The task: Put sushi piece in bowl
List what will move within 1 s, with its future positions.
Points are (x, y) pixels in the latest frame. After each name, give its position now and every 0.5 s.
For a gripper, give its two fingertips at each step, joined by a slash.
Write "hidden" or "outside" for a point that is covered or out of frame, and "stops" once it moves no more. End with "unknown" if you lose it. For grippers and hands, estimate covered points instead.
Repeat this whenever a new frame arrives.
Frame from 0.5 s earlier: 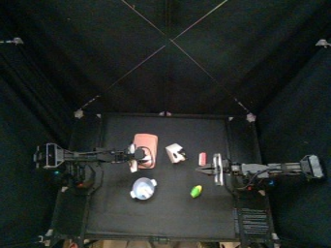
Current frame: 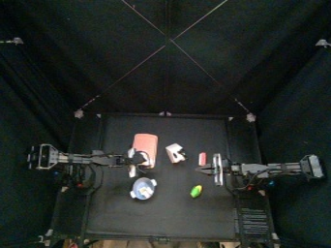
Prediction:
sushi piece: (145, 164) (142, 183) (139, 189)
robot's left gripper: (149, 162)/(150, 169) (142, 180)/(141, 188) (140, 186)/(139, 194)

